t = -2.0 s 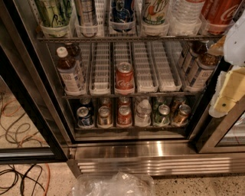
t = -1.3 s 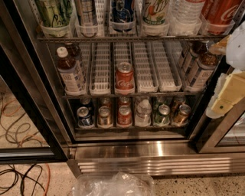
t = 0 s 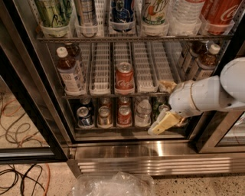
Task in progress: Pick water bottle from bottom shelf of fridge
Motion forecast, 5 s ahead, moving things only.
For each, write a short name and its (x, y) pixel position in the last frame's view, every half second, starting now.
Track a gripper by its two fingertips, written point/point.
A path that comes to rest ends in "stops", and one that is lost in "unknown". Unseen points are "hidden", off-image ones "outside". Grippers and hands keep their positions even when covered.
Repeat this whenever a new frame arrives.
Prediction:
robot gripper: (150, 133)/(159, 82) (147, 132)/(162, 86) (143, 132)/(164, 89) (127, 148)/(156, 109) (112, 152)/(145, 114) (114, 160)/(147, 120) (113, 177)/(147, 133) (108, 172)/(143, 129) (107, 169)/(146, 130) (108, 164)/(151, 132) (114, 159)/(158, 131)

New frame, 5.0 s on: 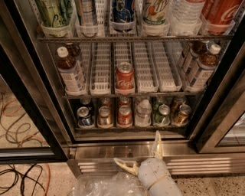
robot gripper: (114, 159)/(158, 131) (118, 149)/(161, 128) (123, 143)/(167, 127) (126, 137)/(169, 124) (125, 129)/(166, 118) (127, 124)/(162, 117) (134, 120)/(153, 116) (131, 121)/(156, 116) (132, 121)/(155, 116) (130, 120)/(155, 114) (129, 118)/(154, 111)

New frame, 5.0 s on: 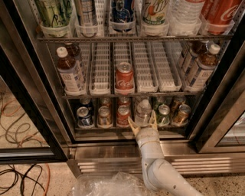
robot gripper: (129, 118)/(154, 111) (130, 115)/(154, 109) (131, 112)/(155, 108) (132, 110)/(156, 107) (131, 109)/(156, 106) (133, 109)/(153, 107) (135, 109)/(150, 107) (135, 109)/(150, 107) (134, 109)/(149, 106) (135, 112)/(150, 109) (135, 114)/(151, 111)

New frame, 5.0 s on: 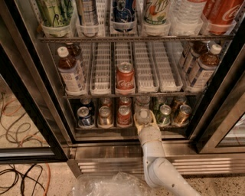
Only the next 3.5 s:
clear water bottle: (144, 117) (141, 115) (136, 110) (133, 107) (133, 109) (134, 110) (135, 112) (139, 119)
robot gripper: (135, 114)/(151, 111) (133, 113)/(148, 109) (127, 109)/(144, 104) (124, 107)/(140, 100) (125, 110)/(141, 103) (125, 112)/(141, 105) (126, 115)/(143, 107) (131, 123)/(148, 113)

